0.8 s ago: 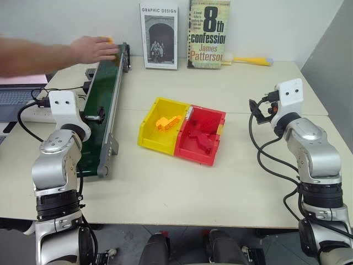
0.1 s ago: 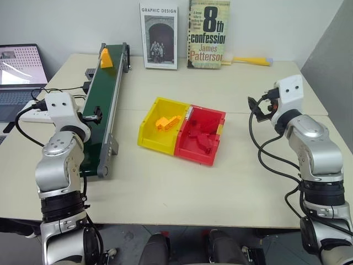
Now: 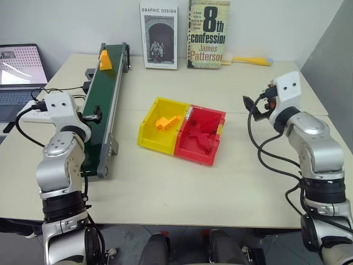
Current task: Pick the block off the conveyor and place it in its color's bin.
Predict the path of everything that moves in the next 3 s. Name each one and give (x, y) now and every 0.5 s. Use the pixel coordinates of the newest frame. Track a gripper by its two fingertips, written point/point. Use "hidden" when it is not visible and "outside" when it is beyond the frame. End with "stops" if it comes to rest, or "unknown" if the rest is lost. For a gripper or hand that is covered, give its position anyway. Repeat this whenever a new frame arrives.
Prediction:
yellow-orange toy block: (105, 61) (103, 72) (99, 84) (93, 98) (91, 110) (129, 111) (156, 119)
left gripper: (64, 108)/(98, 107) (65, 102)/(98, 100) (68, 102)/(100, 101) (74, 99)/(106, 98) (80, 108)/(100, 106) (125, 104)/(140, 107) (160, 103)/(174, 113)
right gripper: (243, 96)/(268, 87) (205, 104)/(219, 82) (199, 115)/(208, 90) (200, 116)/(210, 91) (203, 115)/(213, 89) (206, 122)/(216, 95) (211, 131)/(222, 103)

